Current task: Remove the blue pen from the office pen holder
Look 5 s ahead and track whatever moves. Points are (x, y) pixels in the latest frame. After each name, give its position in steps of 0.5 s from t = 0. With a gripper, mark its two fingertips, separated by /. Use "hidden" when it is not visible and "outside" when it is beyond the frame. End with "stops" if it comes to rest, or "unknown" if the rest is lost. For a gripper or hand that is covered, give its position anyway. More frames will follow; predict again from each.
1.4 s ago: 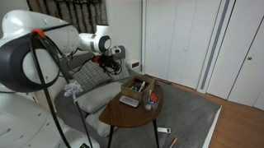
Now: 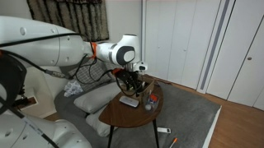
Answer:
blue-capped pen: (149, 98) (149, 98) (149, 98) (149, 98) (149, 98) (149, 98) (149, 98) (149, 98) (149, 97) (149, 93) (148, 83)
gripper: (138, 96)/(129, 90) (161, 104)/(148, 100) (168, 108)/(155, 102) (164, 104)/(152, 99) (166, 98)/(155, 94) (158, 93)/(150, 92) (157, 91)/(150, 90) (155, 91)/(148, 90) (152, 92)/(149, 91) (152, 89)/(150, 88) (148, 73)/(147, 73)

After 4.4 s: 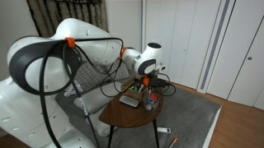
blue-capped pen: (149, 95) (150, 84) (136, 82) (131, 87) (128, 94) (126, 100) (129, 95) (127, 90) (121, 92) (121, 100) (124, 108)
gripper: (151, 90)/(149, 90) (151, 76)/(149, 76) (133, 70)/(131, 71) (131, 73)/(129, 74) (121, 83)/(119, 84) (124, 93)/(122, 94) (132, 95)/(131, 96) (121, 84)/(120, 84) (117, 85)/(116, 86) (115, 95)/(113, 96) (121, 100)/(118, 101)

